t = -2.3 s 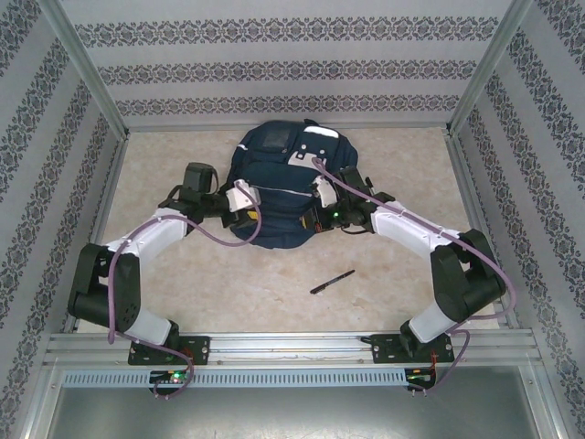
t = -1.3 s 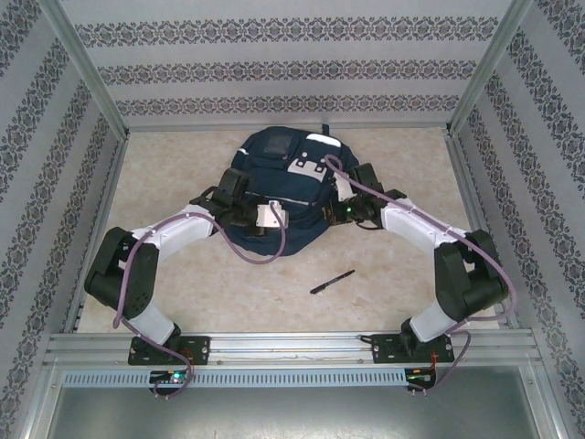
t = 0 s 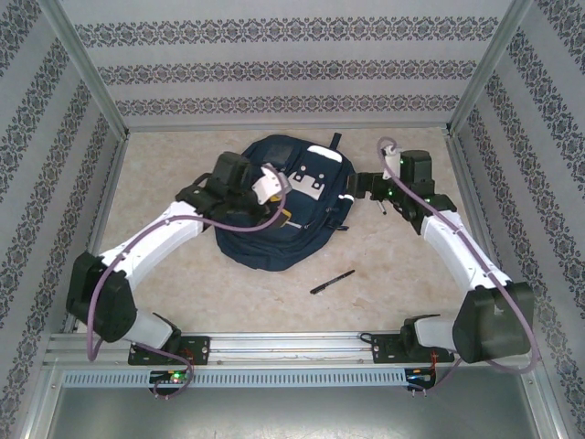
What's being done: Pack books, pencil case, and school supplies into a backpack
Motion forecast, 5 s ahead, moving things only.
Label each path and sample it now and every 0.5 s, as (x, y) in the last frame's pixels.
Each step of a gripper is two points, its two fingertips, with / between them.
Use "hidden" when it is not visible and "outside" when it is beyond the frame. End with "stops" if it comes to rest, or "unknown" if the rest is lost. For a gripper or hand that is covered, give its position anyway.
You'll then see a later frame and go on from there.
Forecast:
left gripper: (289, 219)/(281, 197) (308, 229)/(312, 214) (324, 224)/(330, 209) (320, 223)/(325, 210) (307, 211)/(309, 203) (305, 208)/(306, 201) (306, 207)/(307, 200) (308, 204)/(308, 198) stops
right gripper: (348, 194)/(349, 177) (346, 210)/(335, 198) (353, 217)/(339, 204) (342, 221)/(338, 209) (318, 227)/(323, 209) (308, 234)/(310, 218) (307, 230)/(307, 222) (302, 246)/(301, 238) (297, 259)/(299, 240) (302, 251)/(302, 236) (306, 243)/(305, 233)

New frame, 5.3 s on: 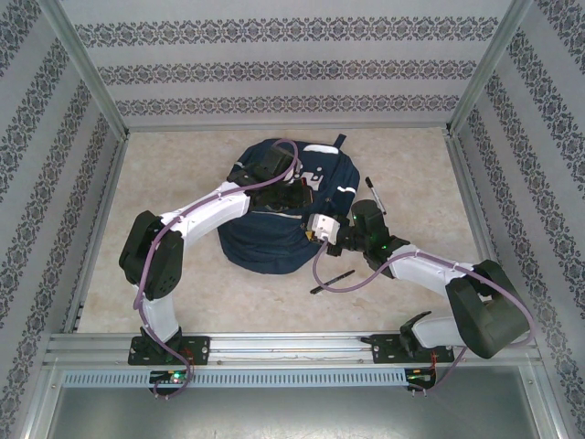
navy blue backpack: (287, 206) (288, 205) (289, 204) (290, 203) (290, 203) (290, 203) (285, 202) (277, 202) stops
left gripper: (311, 200)/(311, 194) (312, 199)/(312, 193) (313, 198)/(313, 192) (314, 198)/(314, 191) (311, 195)/(309, 182) (304, 228)/(303, 211) (301, 237)/(300, 227) (289, 233)/(287, 225) (274, 229)/(272, 222) (258, 232)/(257, 225) (243, 231)/(243, 224)
right gripper: (309, 239)/(307, 230) (314, 233)/(313, 223) (319, 227)/(318, 215) (328, 222)/(324, 208) (330, 218)/(320, 207) (314, 221)/(305, 213) (304, 222)/(296, 215) (292, 220)/(286, 213) (281, 218)/(275, 211) (279, 217)/(272, 209) (294, 212)/(287, 205)

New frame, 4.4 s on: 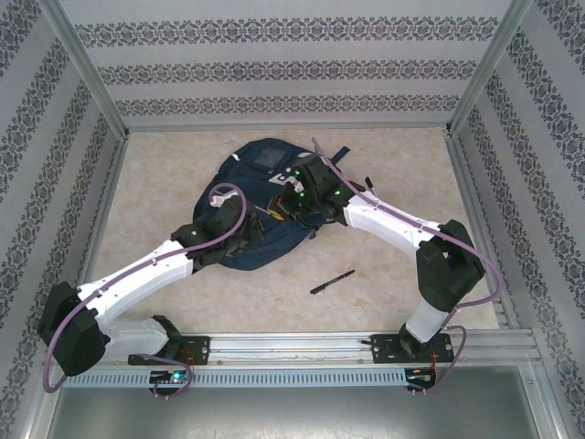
navy blue backpack: (268, 202) (271, 204) (276, 199) (276, 199) (277, 199) (280, 198) (282, 198) (282, 196) (285, 194) stops
left gripper: (263, 232)/(261, 225) (238, 232)/(237, 225) (259, 231)/(258, 223) (272, 235)/(271, 227) (276, 238)/(275, 230) (272, 243)/(273, 234) (296, 246)/(297, 236) (294, 242)/(294, 234) (288, 237)/(290, 226) (282, 232)/(286, 219) (289, 232)/(290, 225)
right gripper: (277, 218)/(270, 209) (288, 215)/(281, 208) (306, 209)/(300, 203) (309, 217)/(302, 210) (313, 221)/(307, 214) (322, 213)/(316, 206) (322, 210)/(316, 203) (319, 207)/(313, 200) (316, 204)/(310, 196) (313, 200)/(306, 193) (311, 201)/(304, 194)

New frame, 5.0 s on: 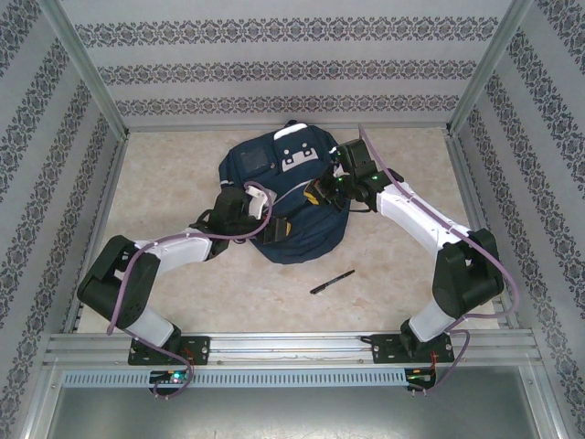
left gripper: (289, 232)/(290, 225) (289, 228)/(290, 220) (283, 230)/(283, 222) (276, 231)/(277, 224) (279, 234)/(281, 227) (279, 231)/(281, 223) (264, 223)/(268, 215) (266, 229)/(274, 216) (280, 232)/(286, 220) (296, 236)/(300, 224) (298, 227)/(299, 221)
right gripper: (311, 201)/(304, 194) (309, 201)/(303, 194) (316, 201)/(310, 192) (323, 200)/(317, 190) (320, 207)/(314, 197) (308, 215)/(302, 206) (316, 216)/(303, 203) (339, 229)/(314, 207) (343, 257)/(322, 234) (343, 289)/(328, 267) (338, 283)/(333, 276)

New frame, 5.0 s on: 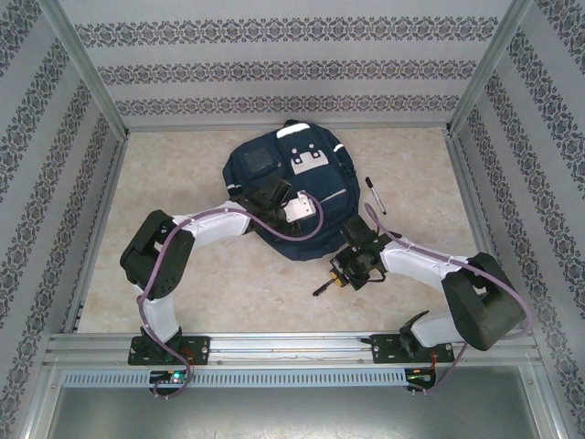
black pen: (333, 281) (324, 241) (320, 208) (315, 198) (311, 198) (309, 198) (309, 198) hidden hidden hidden hidden
white marker with black cap: (376, 196) (376, 196) hidden hidden hidden (379, 196) (382, 197) (359, 198) (320, 198) hidden hidden
left gripper: (298, 227)/(299, 221) (296, 214)/(298, 209) (300, 200)/(302, 195) (296, 193)/(298, 188) (293, 195)/(295, 189) (291, 197)/(293, 190) (290, 198)/(293, 191) (292, 198)/(294, 191) (295, 196)/(297, 190) (302, 208)/(305, 193) (284, 206)/(291, 190)
right gripper: (338, 283)/(333, 276) (332, 243)/(326, 235) (327, 220)/(316, 201) (352, 212)/(340, 190) (375, 205)/(359, 192) (387, 202)/(374, 198) (383, 204)/(377, 200) (363, 210)/(356, 197) (333, 219)/(322, 194) (352, 220)/(338, 200) (364, 228)/(352, 215)

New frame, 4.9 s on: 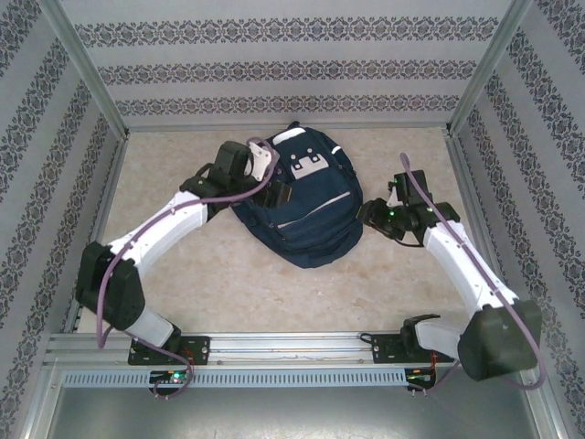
navy blue backpack: (297, 196) (297, 196) (292, 199) (285, 203) (278, 207) (277, 207) (276, 207) (278, 209) (280, 212) (276, 212) (271, 215)
left gripper: (285, 204)/(292, 187) (281, 214)/(287, 199) (282, 224)/(287, 210) (284, 233)/(289, 221) (287, 243)/(291, 232) (291, 244)/(294, 235) (294, 245)/(297, 238) (293, 242)/(297, 233) (292, 238)/(298, 228) (286, 233)/(290, 226) (276, 239)/(283, 230)
right gripper: (369, 228)/(357, 215) (345, 229)/(332, 217) (342, 221)/(334, 207) (345, 210)/(341, 194) (348, 198)/(349, 180) (339, 219)/(340, 201) (330, 239)/(330, 221) (319, 245)/(318, 229) (308, 251)/(306, 237) (332, 244)/(330, 233) (315, 247)/(315, 233)

